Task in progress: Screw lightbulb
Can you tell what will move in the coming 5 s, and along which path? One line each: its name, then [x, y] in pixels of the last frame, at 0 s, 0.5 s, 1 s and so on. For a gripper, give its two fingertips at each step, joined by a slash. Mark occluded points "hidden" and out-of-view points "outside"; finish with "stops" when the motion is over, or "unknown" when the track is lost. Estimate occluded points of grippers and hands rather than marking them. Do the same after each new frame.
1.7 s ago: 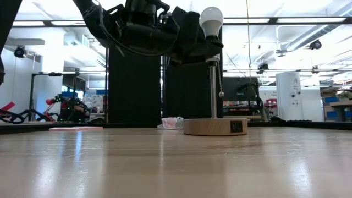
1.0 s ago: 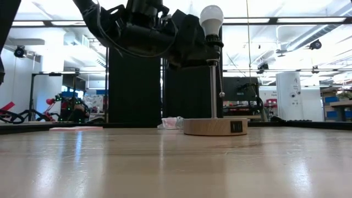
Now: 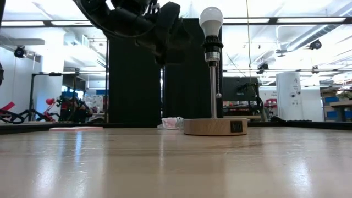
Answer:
robot's left gripper: [198, 62]/[204, 52] [198, 63]/[205, 50] [198, 63]/[205, 50] [200, 64]/[208, 53] [213, 62]/[222, 51] [216, 59]/[224, 47] [216, 69]/[225, 58] [216, 66]/[225, 55] [216, 65]/[225, 55] [221, 63]/[231, 51] [223, 65]/[232, 54]

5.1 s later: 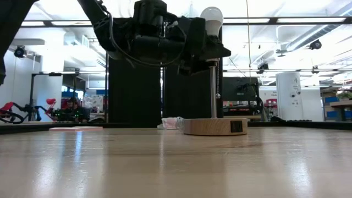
robot's left gripper: [223, 65]/[232, 54] [224, 62]/[230, 55] [224, 63]/[229, 58] stops
robot's right gripper: outside outside/[221, 4] [205, 13]/[219, 25] [207, 5]/[220, 20] [202, 6]/[216, 22] [204, 20]/[221, 33] [203, 20]/[219, 33] [208, 20]/[210, 32] [217, 23]/[203, 29] [203, 18]/[217, 31] [203, 19]/[217, 29]

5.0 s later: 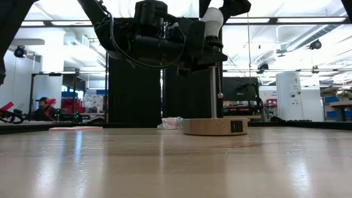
robot's right gripper: [203, 19]/[217, 29] [208, 18]/[212, 29] [217, 22]/[205, 28] [209, 12]/[211, 27] [213, 10]/[209, 23] [198, 6]/[219, 20] [196, 20]/[219, 31] [197, 20]/[219, 31] [200, 21]/[216, 30] [209, 21]/[207, 30] [216, 25]/[201, 29]

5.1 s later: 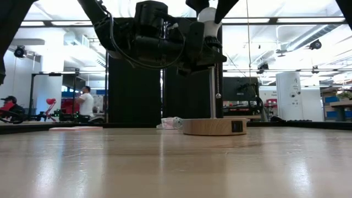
lamp with round wooden base: [213, 95] [213, 95] [213, 95] [213, 95] [213, 95] [213, 95] [213, 95] [213, 95] [213, 94] [216, 84] [197, 72]
white lightbulb: [210, 22] [210, 22] [210, 22] [210, 22] [210, 22] [210, 22] [210, 22] [210, 21] [211, 20] [221, 11] [221, 7]
bundled white power cord: [172, 123] [172, 123] [172, 123] [172, 123] [172, 123] [172, 123] [172, 123] [172, 123] [172, 123] [177, 121] [165, 115]
robot's left gripper: [224, 67]/[228, 63] [223, 68]/[228, 64] [223, 68]/[228, 64] [223, 68]/[228, 64] [223, 68]/[227, 64] [223, 67]/[227, 64] [222, 64]/[226, 61] [222, 66]/[226, 63] [222, 66]/[226, 62] [229, 54]/[234, 50] [216, 49]/[219, 45]
robot's right gripper: [215, 25]/[200, 29] [213, 24]/[198, 30] [212, 23]/[198, 30] [210, 22]/[198, 30] [206, 15]/[204, 27] outside/[209, 12] [195, 6]/[218, 17] [198, 17]/[222, 27] [201, 16]/[219, 25] outside/[229, 9] outside/[244, 6]

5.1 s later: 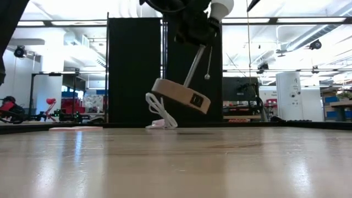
lamp with round wooden base: [193, 70] [191, 74] [191, 73] [196, 73] [208, 84] [215, 91] [215, 92] [215, 93] [215, 93] [215, 93] [212, 89]
white lightbulb: [221, 7] [221, 10] [221, 10] [223, 8] [214, 15] [209, 18] [210, 16] [211, 14] stops
bundled white power cord: [162, 113] [160, 114] [158, 115] [160, 114] [166, 120] [169, 123] [167, 124] stops
robot's left gripper: [214, 49]/[217, 45] [212, 53]/[215, 50] [211, 53]/[215, 50] [215, 51]/[219, 48] [230, 48]/[236, 43] [222, 58]/[228, 53] [223, 55]/[232, 48] [221, 58]/[233, 50] [216, 57]/[229, 47] [212, 56]/[226, 48] [215, 50]/[224, 43]
robot's right gripper: outside/[246, 10] outside/[249, 7] outside/[257, 3] outside/[252, 3] outside/[251, 5] outside outside outside outside outside outside

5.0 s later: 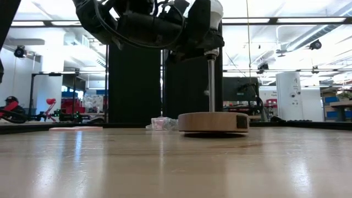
lamp with round wooden base: [212, 89] [221, 76] [213, 63] [206, 66] [194, 75] [187, 75] [189, 69] [194, 63] [194, 63] [196, 60] [197, 58]
white lightbulb: [210, 13] [217, 4] [233, 0] [237, 0] [238, 4] [230, 10] [229, 6] [231, 0] [232, 0] [235, 0] [239, 0]
bundled white power cord: [165, 124] [170, 123] [165, 114] [164, 115] [155, 116] [148, 114] [149, 113] [152, 111] [151, 111] [155, 112] [158, 113]
robot's left gripper: [215, 50]/[224, 43] [224, 41]/[232, 33] [231, 28]/[240, 22] [231, 24]/[240, 17] [224, 38]/[232, 33] [216, 47]/[223, 44] [213, 43]/[219, 42] [220, 26]/[227, 23] [221, 25]/[228, 22] [229, 17]/[235, 10] [233, 12]/[238, 1]
robot's right gripper: outside outside outside outside outside outside outside/[248, 3] outside/[244, 0] outside outside outside

